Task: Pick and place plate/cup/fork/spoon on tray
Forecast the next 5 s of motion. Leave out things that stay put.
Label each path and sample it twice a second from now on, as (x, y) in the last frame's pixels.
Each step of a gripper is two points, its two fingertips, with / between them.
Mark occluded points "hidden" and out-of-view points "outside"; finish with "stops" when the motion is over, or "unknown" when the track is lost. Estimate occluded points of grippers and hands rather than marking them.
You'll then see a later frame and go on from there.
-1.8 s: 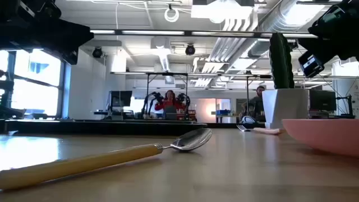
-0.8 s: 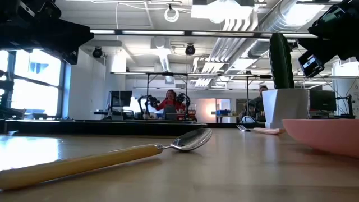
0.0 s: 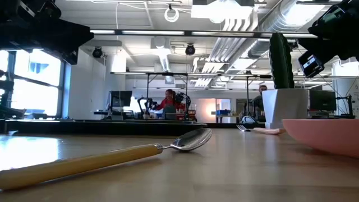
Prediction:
robot's left gripper: (94, 35)/(91, 31) (94, 35)/(91, 31) (94, 35)/(91, 31) (97, 39)/(96, 35) (99, 35)/(97, 30) (98, 26)/(96, 21) (98, 27)/(96, 22) (99, 34)/(97, 28) (99, 38)/(98, 33) stops
robot's right gripper: (309, 32)/(300, 41) (309, 32)/(300, 41) (309, 32)/(300, 41) (309, 32)/(300, 41) (306, 30)/(298, 40) (289, 9)/(284, 18) outside (282, 25)/(285, 31) (279, 51)/(285, 55) (276, 75)/(284, 78) (267, 98)/(278, 100)

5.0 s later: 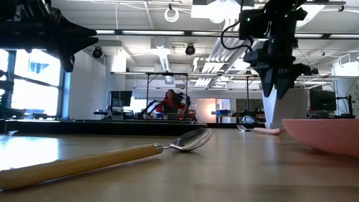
fork with pink handle: (261, 130) (261, 130) (261, 130) (260, 130) (256, 127) (234, 114) (211, 92) (192, 69) (181, 82) (181, 111) hidden
robot's left gripper: (99, 39)/(97, 34) (99, 39)/(97, 34) (99, 39)/(97, 34) (99, 42)/(97, 37) (99, 42)/(97, 37) (98, 49)/(97, 44) (97, 53)/(96, 48) (97, 54)/(96, 50) (97, 55)/(96, 51) stops
robot's right gripper: (267, 98)/(278, 100) (259, 119)/(270, 119) (258, 132)/(268, 132) (261, 134)/(265, 134) (261, 132)/(263, 132) (234, 117)/(236, 117) (200, 91)/(202, 92) (183, 60)/(184, 61) (178, 78)/(179, 79) (177, 112)/(179, 113) (180, 125)/(182, 125)

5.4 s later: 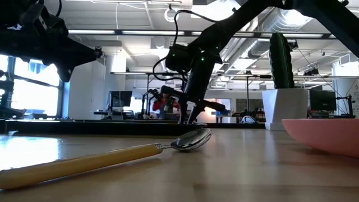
black tray: (106, 127) (106, 127) (106, 127) (106, 127) (106, 127) (106, 127) (106, 127) (106, 127) (109, 127) (119, 128) (136, 128)
robot's right gripper: (181, 129)/(183, 130) (181, 129)/(184, 130) (179, 129)/(186, 131) (181, 123)/(188, 125) (182, 108)/(188, 111) (194, 96)/(200, 98) (200, 106)/(205, 107) (196, 117)/(202, 119) (196, 124)/(202, 125) (202, 129)/(208, 129) (217, 130)/(223, 129)

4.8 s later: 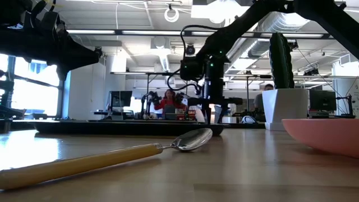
black tray: (130, 128) (147, 128) (163, 129) (175, 129) (175, 129) (175, 129) (175, 129) (175, 129) (175, 129) (177, 129) (184, 129)
robot's left gripper: (99, 59)/(99, 56) (99, 59)/(99, 56) (99, 59)/(99, 56) (99, 59)/(99, 56) (97, 75)/(98, 72) (86, 85)/(88, 83) (78, 108)/(81, 107) (72, 119)/(76, 118) (75, 125)/(80, 123) (84, 129)/(88, 128) (97, 124)/(102, 122)
robot's right gripper: (210, 130)/(216, 129) (227, 130)/(233, 128) (236, 128)/(242, 126) (245, 126)/(250, 123) (238, 114)/(244, 112) (224, 86)/(230, 86) (210, 54)/(215, 56) (212, 37)/(216, 40) (214, 38)/(218, 41) (216, 41)/(220, 43) (216, 41)/(220, 43)

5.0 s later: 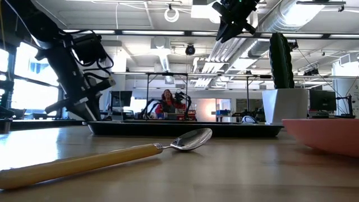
robot's left gripper: (97, 124)/(102, 122) (99, 121)/(104, 119) (110, 92)/(113, 90) (106, 57)/(107, 53) (67, 37)/(65, 31) outside outside outside outside outside outside
robot's right gripper: (216, 41)/(220, 43) (216, 41)/(220, 43) (216, 41)/(220, 43) (211, 35)/(214, 39) (211, 34)/(214, 39) (211, 34)/(215, 38) (214, 35)/(219, 39) stops

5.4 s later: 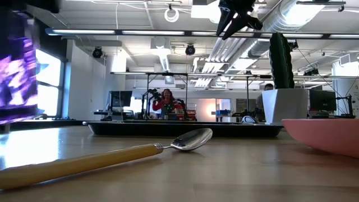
translucent purple cup: (4, 70) (104, 53) (127, 61) (137, 73) (135, 97) (134, 107) stops
robot's left gripper: (14, 60)/(14, 60) (98, 49)/(98, 49) (118, 54)/(118, 54) (128, 67)/(128, 67) (128, 89)/(128, 89) (126, 100)/(127, 100) (126, 101)/(127, 101) (126, 101)/(128, 101) (132, 92)/(135, 91) (123, 72)/(126, 71) (118, 51)/(120, 49)
robot's right gripper: (217, 36)/(222, 40) (219, 38)/(224, 41) (220, 39)/(224, 41) (220, 39)/(224, 41) (220, 39)/(224, 41) (220, 39)/(224, 41) (220, 39)/(224, 41) (220, 39)/(224, 41) (220, 39)/(225, 42) (218, 35)/(222, 39) (241, 31)/(246, 36)

